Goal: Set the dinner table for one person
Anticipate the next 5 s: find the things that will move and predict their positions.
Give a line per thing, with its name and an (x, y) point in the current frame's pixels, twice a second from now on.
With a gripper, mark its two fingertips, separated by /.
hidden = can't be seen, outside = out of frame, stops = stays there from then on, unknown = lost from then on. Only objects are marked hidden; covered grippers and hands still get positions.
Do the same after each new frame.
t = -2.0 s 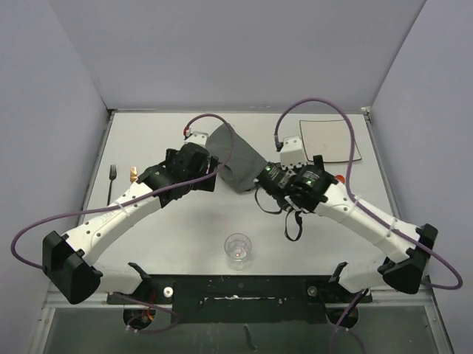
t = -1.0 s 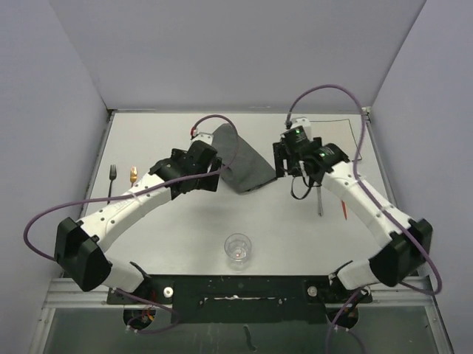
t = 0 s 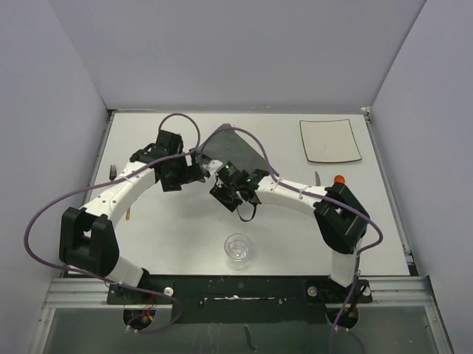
dark grey cloth placemat: (238, 160) (238, 160) (235, 159) (217, 169) (242, 183) (259, 191) stops
robot's left gripper: (182, 188)/(204, 180) (175, 188)/(197, 179) (175, 190)/(197, 181) (176, 191)/(197, 182) (183, 188)/(204, 180) (202, 198)/(223, 193) (208, 201)/(228, 197) (211, 208)/(224, 205) (215, 208)/(216, 208) (211, 204)/(211, 204) (198, 181)/(198, 181)
robot's right gripper: (230, 203)/(239, 191) (228, 187)/(233, 181) (230, 174)/(231, 173) (241, 115)/(243, 114) (264, 150)/(266, 149) (259, 157)/(278, 147) (262, 169)/(276, 163) (255, 176)/(266, 171) (247, 186)/(259, 181) (263, 175)/(265, 175) (284, 162)/(295, 159)

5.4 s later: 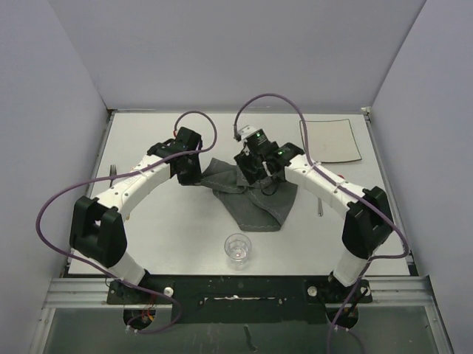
robot's right gripper: (251, 176)/(266, 167) (238, 193)/(248, 182) (229, 191)/(237, 181) (233, 186)/(242, 176) (241, 182)/(244, 179) (247, 167)/(249, 165) (247, 164)/(258, 155) (239, 182)/(251, 169) (238, 194)/(248, 182) (238, 190)/(246, 181) (235, 187)/(245, 177)

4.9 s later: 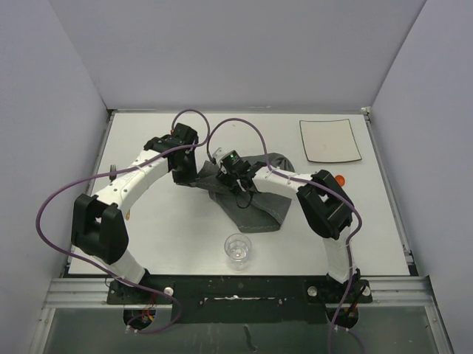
dark grey cloth placemat: (254, 192) (254, 192) (254, 192) (253, 192) (253, 192) (252, 192) (250, 192) (242, 190) (231, 162) (230, 122) (230, 122)
robot's left gripper: (194, 185)/(195, 185) (194, 185)/(195, 185) (195, 185)/(196, 185) (195, 185)/(196, 185) (195, 185)/(196, 185) (195, 185)/(196, 185) (191, 185)/(192, 185) (180, 176)/(181, 176) (179, 103)/(180, 103) (161, 84)/(161, 84) (157, 84)/(158, 83)
robot's right gripper: (236, 187)/(245, 177) (236, 184)/(242, 177) (241, 177)/(242, 176) (243, 166)/(245, 164) (243, 169)/(245, 167) (243, 169)/(244, 168) (257, 158)/(259, 157) (267, 153)/(270, 152) (300, 86)/(303, 85) (306, 66)/(309, 65) (316, 71)/(319, 71)

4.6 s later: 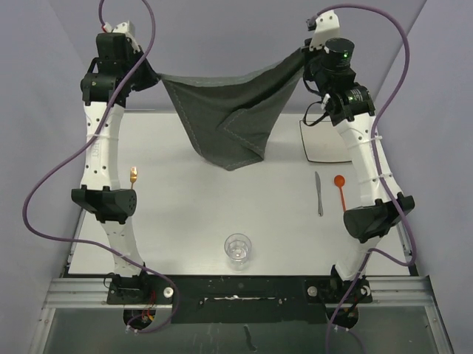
dark grey cloth placemat: (230, 111) (230, 125) (238, 120) (249, 98) (251, 93) (247, 124) (244, 164) (240, 172) (241, 177) stops
robot's left gripper: (158, 77)/(158, 77) (157, 90)/(158, 89) (153, 72)/(154, 72) (166, 49)/(167, 48) (165, 37)/(166, 37) (165, 109)/(166, 108) (169, 156)/(170, 156) (169, 180)/(170, 180) (172, 191)/(174, 190) (171, 191)/(181, 186) (190, 178)/(190, 178)
robot's right gripper: (309, 57)/(312, 56) (313, 95)/(316, 94) (321, 72)/(323, 72) (330, 50)/(333, 51) (331, 43)/(333, 44) (317, 125)/(318, 126) (313, 162)/(314, 163) (304, 190)/(306, 191) (301, 201)/(311, 205) (295, 182)/(312, 189) (289, 160)/(291, 160)

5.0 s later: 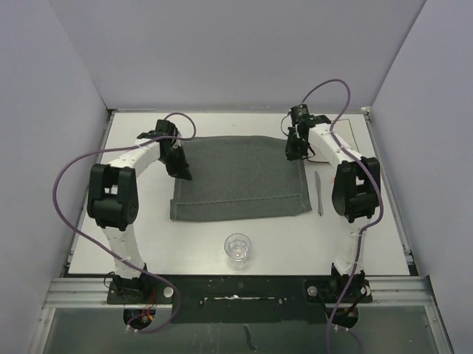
dark grey cloth placemat: (240, 178) (240, 178) (240, 178) (240, 178) (240, 178) (237, 178) (234, 181) (230, 184) (226, 186) stops
robot's left gripper: (191, 178)/(192, 177) (209, 143)/(209, 142) (216, 149)/(220, 148) (215, 149)/(221, 148) (216, 149)/(221, 148) (217, 153)/(218, 153) (217, 164)/(218, 163) stops
robot's right gripper: (290, 159)/(291, 159) (294, 144)/(295, 145) (300, 149)/(305, 151) (292, 144)/(300, 147) (292, 144)/(294, 145) (274, 143)/(275, 143) (267, 172)/(268, 171) (255, 183)/(263, 181) (270, 155)/(280, 156) (267, 173)/(273, 175) (274, 187)/(277, 191)

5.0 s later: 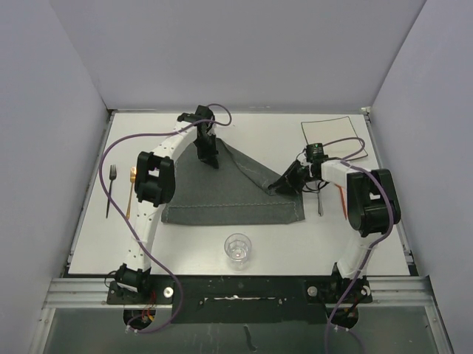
dark grey cloth placemat: (226, 187) (226, 187) (226, 187) (226, 187) (226, 187) (227, 187) (232, 183) (234, 179) stops
robot's left gripper: (217, 167)/(218, 167) (217, 167)/(218, 167) (217, 167)/(218, 167) (217, 167)/(218, 167) (217, 167)/(218, 167) (217, 167)/(218, 167) (217, 167)/(218, 167) (217, 167)/(218, 167) (217, 167)/(218, 167) (211, 165)/(214, 164) (194, 154)/(195, 154)
robot's right gripper: (274, 186)/(277, 190) (272, 178)/(275, 183) (271, 180)/(274, 186) (269, 182)/(272, 188) (266, 186)/(269, 191) (269, 179)/(270, 180) (274, 140)/(275, 141) (283, 131)/(285, 132) (285, 136)/(293, 137) (283, 138)/(285, 138) (276, 150)/(277, 150)

